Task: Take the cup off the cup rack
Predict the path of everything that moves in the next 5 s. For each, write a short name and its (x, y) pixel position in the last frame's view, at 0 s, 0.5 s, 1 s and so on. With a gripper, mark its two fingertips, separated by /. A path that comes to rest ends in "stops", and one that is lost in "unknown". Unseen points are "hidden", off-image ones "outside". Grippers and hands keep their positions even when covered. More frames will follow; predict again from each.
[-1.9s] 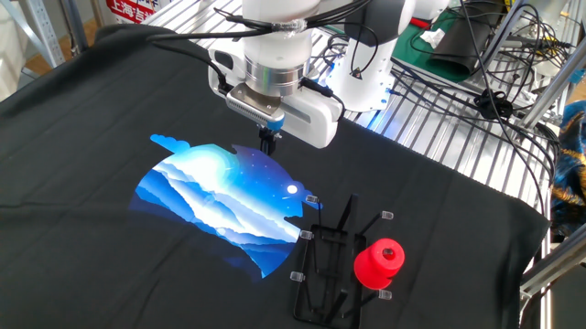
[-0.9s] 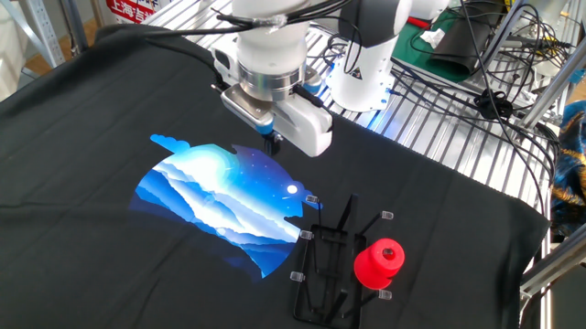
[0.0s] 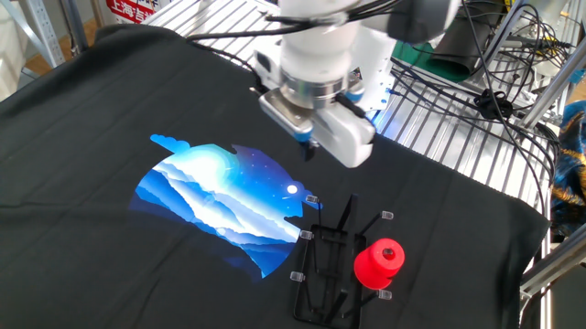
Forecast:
gripper: (305, 156)/(305, 156) (314, 153)/(314, 153) (314, 154)/(314, 154) (313, 153)/(313, 153) (315, 153)/(315, 153) (317, 153)/(317, 153) (341, 161)/(341, 161) (372, 179)/(372, 179) (390, 209)/(390, 209) (391, 222)/(391, 222) (391, 228)/(391, 228)

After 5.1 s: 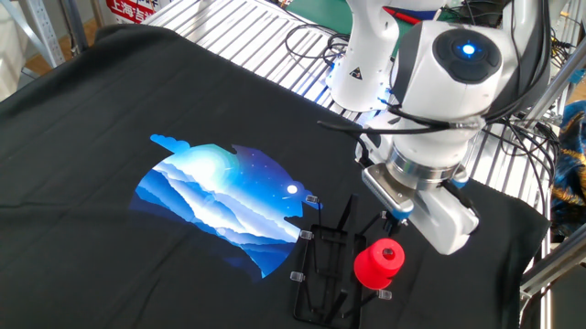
gripper: (390, 230)/(390, 230) (390, 233)/(390, 233) (390, 232)/(390, 232) (392, 231)/(392, 231) (392, 231)/(392, 231) (392, 231)/(392, 231) (378, 213)/(408, 252) (379, 216)/(408, 255) (382, 227)/(411, 267) (382, 233)/(410, 272) (375, 239)/(402, 277)

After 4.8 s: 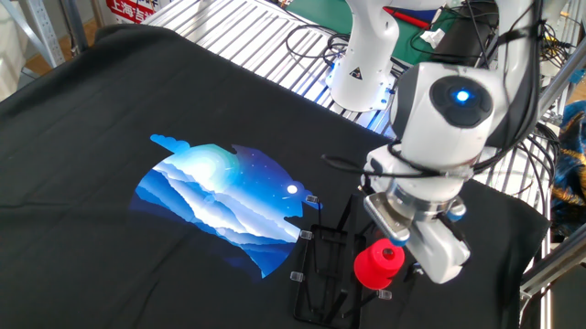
red plastic cup: (379, 263) (379, 263) (379, 263) (379, 263) (379, 264) (379, 264) (384, 253) (388, 240) (390, 227) (393, 215) (389, 211)
gripper: (380, 234)/(408, 273) (370, 243)/(397, 281) (371, 242)/(397, 280) (371, 241)/(397, 279) (371, 241)/(397, 279) (374, 246)/(394, 273) (378, 239)/(395, 265) (386, 220)/(404, 246) (385, 212)/(404, 238) (391, 199)/(410, 226) (385, 191)/(405, 218)

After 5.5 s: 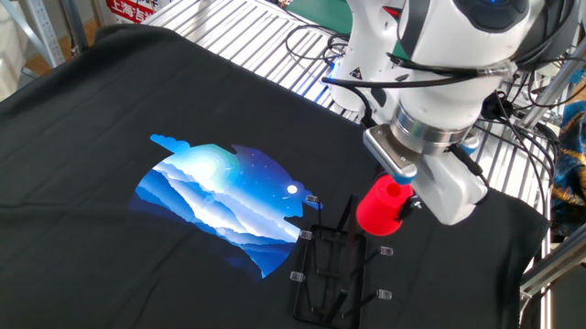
red plastic cup: (384, 206) (381, 208) (382, 208) (364, 198) (335, 185) (304, 175) (284, 171) (285, 172) (286, 171) (285, 170) (270, 174)
gripper: (380, 186)/(400, 212) (380, 188)/(398, 215) (380, 187)/(399, 214) (361, 178)/(381, 204) (326, 164)/(348, 187) (292, 154)/(316, 175) (272, 153)/(297, 173) (276, 154)/(301, 173) (279, 153)/(299, 174) (277, 152)/(298, 174) (257, 156)/(278, 175)

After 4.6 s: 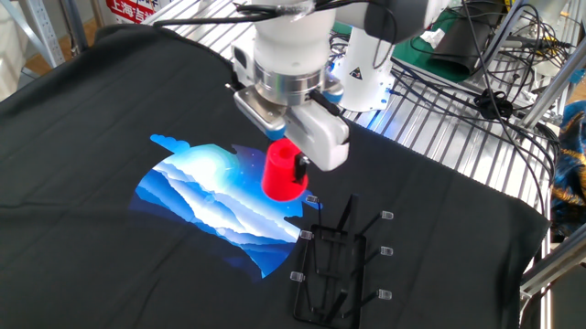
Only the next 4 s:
red plastic cup: (285, 170) (266, 175) (262, 187) (262, 200) (263, 208) (261, 211) (260, 211) (256, 214) (255, 216)
gripper: (277, 152)/(298, 174) (256, 156)/(278, 175) (253, 171)/(274, 189) (253, 184)/(273, 202) (255, 193)/(274, 211) stops

